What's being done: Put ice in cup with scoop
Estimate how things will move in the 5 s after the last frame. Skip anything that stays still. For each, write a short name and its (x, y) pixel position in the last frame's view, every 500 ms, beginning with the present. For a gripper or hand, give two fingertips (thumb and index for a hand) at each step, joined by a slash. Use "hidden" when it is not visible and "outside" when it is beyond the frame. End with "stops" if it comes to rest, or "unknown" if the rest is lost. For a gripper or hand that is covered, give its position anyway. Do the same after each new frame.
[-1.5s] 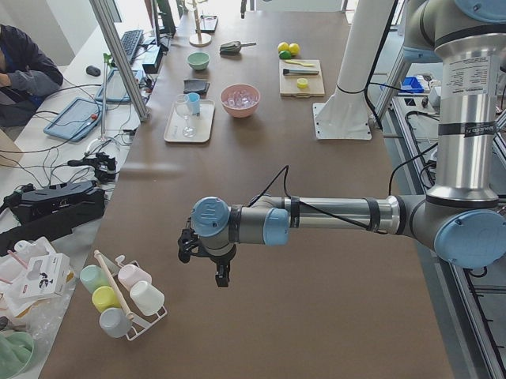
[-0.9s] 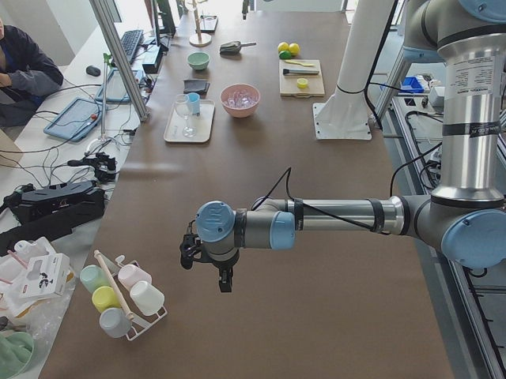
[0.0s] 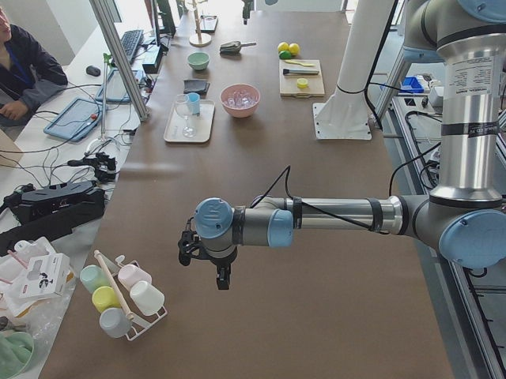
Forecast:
metal scoop: (232, 47) (232, 47) (232, 47) (232, 47) (232, 47) (232, 47) (230, 43) (228, 38) (222, 34) (223, 35) (231, 41)
human hand: (6, 107)/(0, 113) (7, 107)/(1, 113) (8, 107)/(2, 114) (9, 107)/(3, 114) (9, 107)/(3, 114) (9, 107)/(3, 114) (9, 107)/(3, 114) (9, 107)/(3, 114) (11, 87)/(12, 93) (10, 70)/(14, 76) (3, 67)/(6, 74)
robot's left gripper: (226, 282)/(228, 253) (227, 280)/(229, 251) (227, 276)/(231, 248) (229, 272)/(234, 245) (229, 270)/(234, 244) (225, 251)/(232, 227) (226, 207)/(239, 189) (236, 171)/(251, 158) (244, 150)/(262, 142) (248, 135)/(267, 132) (237, 129)/(255, 129)
robot's right gripper: (245, 21)/(247, 16) (250, 32)/(250, 26) (250, 37)/(249, 30) (249, 42)/(248, 34) (250, 45)/(249, 38) (250, 46)/(249, 41) (250, 45)/(250, 43) (247, 38)/(247, 36) (243, 31)/(242, 29) (237, 30)/(235, 29) (248, 28)/(245, 27)

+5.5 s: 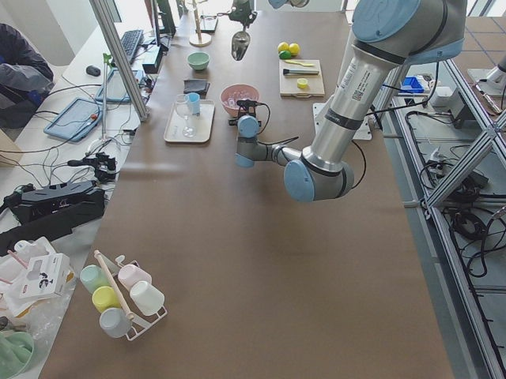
metal scoop: (240, 44) (241, 52) (241, 59) (242, 66) (243, 70) (241, 74) (240, 77) (239, 79) (238, 82) (237, 84) (234, 86)
robot's right gripper: (247, 24)/(244, 23) (239, 28)/(235, 28) (238, 32)/(234, 33) (244, 38)/(240, 39) (246, 42)/(242, 43) (245, 46)/(241, 46) (243, 48)/(240, 48) (242, 51)/(238, 51) (241, 55)/(237, 55) (240, 58)/(237, 58) (239, 61)/(236, 61)

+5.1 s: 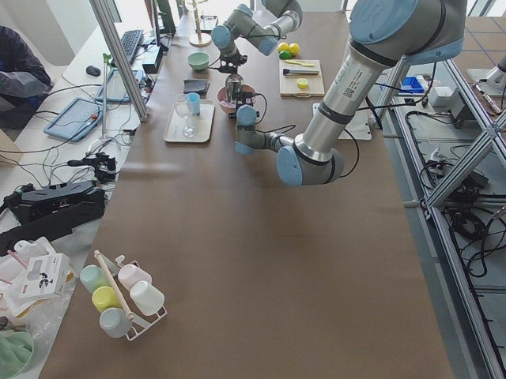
metal scoop: (234, 86) (235, 86) (237, 86) (238, 86) (238, 86) (237, 86) (237, 86) (236, 85) (235, 84) (233, 81) (225, 72)
robot's right gripper: (240, 61)/(236, 61) (241, 63)/(237, 63) (245, 64)/(241, 64) (245, 68)/(241, 67) (244, 70)/(240, 69) (245, 69)/(242, 68) (245, 70)/(241, 70) (244, 73)/(241, 71) (246, 71)/(243, 70) (245, 71)/(242, 70) (241, 66)/(238, 64)

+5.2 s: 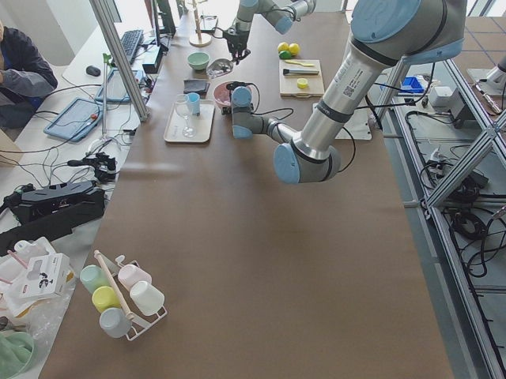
metal scoop: (221, 68) (204, 53) (203, 58) (202, 63) (200, 70) (201, 72) (201, 73) (202, 74) (207, 66) (212, 56) (218, 46)
robot's left gripper: (228, 113)/(245, 111) (233, 118)/(251, 114) (225, 132)/(243, 125) (228, 173)/(244, 162) (232, 221)/(243, 201) (234, 267)/(236, 240) (238, 280)/(237, 251) (241, 284)/(239, 254) (243, 287)/(241, 258) stops
robot's right gripper: (236, 61)/(233, 59) (223, 54)/(220, 52) (223, 57)/(221, 55) (225, 58)/(224, 56) (223, 59)/(221, 57) (224, 56)/(222, 55) (223, 56)/(221, 54) (223, 55)/(221, 53) (223, 55)/(221, 53) (226, 48)/(223, 46) (235, 33)/(233, 31)

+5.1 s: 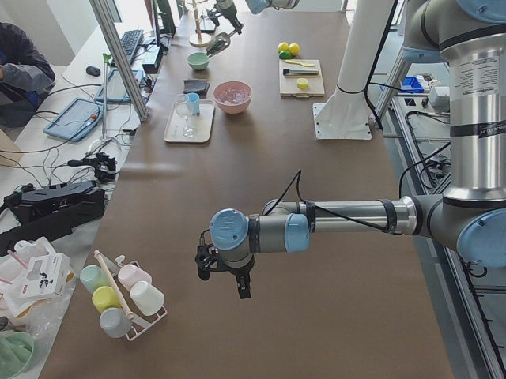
metal scoop: (219, 43) (225, 43) (230, 43) (234, 51) (238, 58) (243, 62) (245, 66) stops
human hand: (1, 70)/(2, 77) (3, 69)/(5, 75) (5, 67)/(8, 74) (6, 68)/(9, 76) (6, 69)/(9, 77) (6, 69)/(9, 77) (6, 69)/(9, 77) (6, 69)/(10, 77) (7, 70)/(11, 77) (9, 67)/(14, 74) (11, 65)/(16, 72)
robot's right gripper: (239, 30)/(237, 28) (254, 28)/(253, 25) (251, 39)/(251, 37) (252, 48)/(253, 46) (258, 58)/(259, 56) (262, 60)/(263, 58) (263, 61)/(263, 57) (258, 57)/(259, 48) (242, 28)/(245, 21) outside outside

